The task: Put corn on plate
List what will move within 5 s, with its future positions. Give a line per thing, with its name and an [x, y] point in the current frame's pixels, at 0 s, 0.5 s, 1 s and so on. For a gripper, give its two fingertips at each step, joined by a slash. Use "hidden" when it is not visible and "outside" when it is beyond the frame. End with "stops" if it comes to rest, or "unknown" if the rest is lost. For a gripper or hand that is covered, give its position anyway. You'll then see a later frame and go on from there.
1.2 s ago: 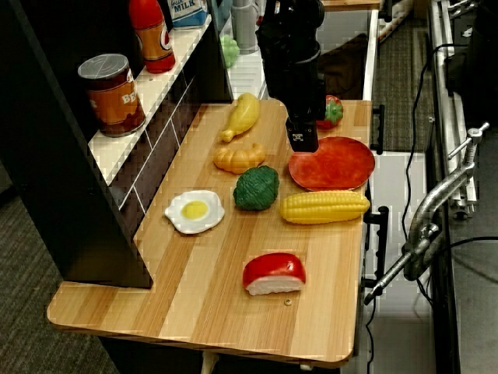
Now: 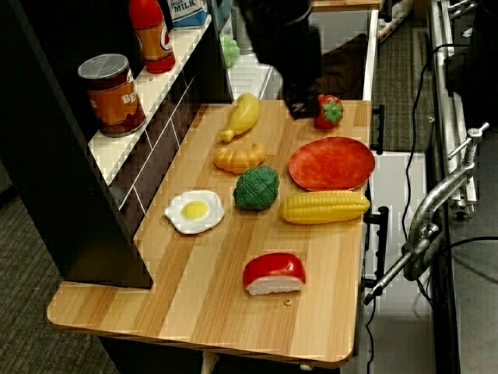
yellow corn cob: [324, 207] [324, 207] [324, 207] [324, 207] [303, 203] [298, 191] [292, 179] [282, 140] [295, 133] [316, 138] [336, 144]
black robot gripper: [304, 118]/[303, 100] [336, 166]/[335, 143] [357, 198]/[355, 170] [359, 202]/[357, 174] [321, 221]/[320, 189] [318, 209]/[317, 179] [314, 198]/[313, 168] [305, 164]/[304, 134] [318, 155]/[316, 127] [336, 158]/[335, 131] [355, 160]/[353, 134]

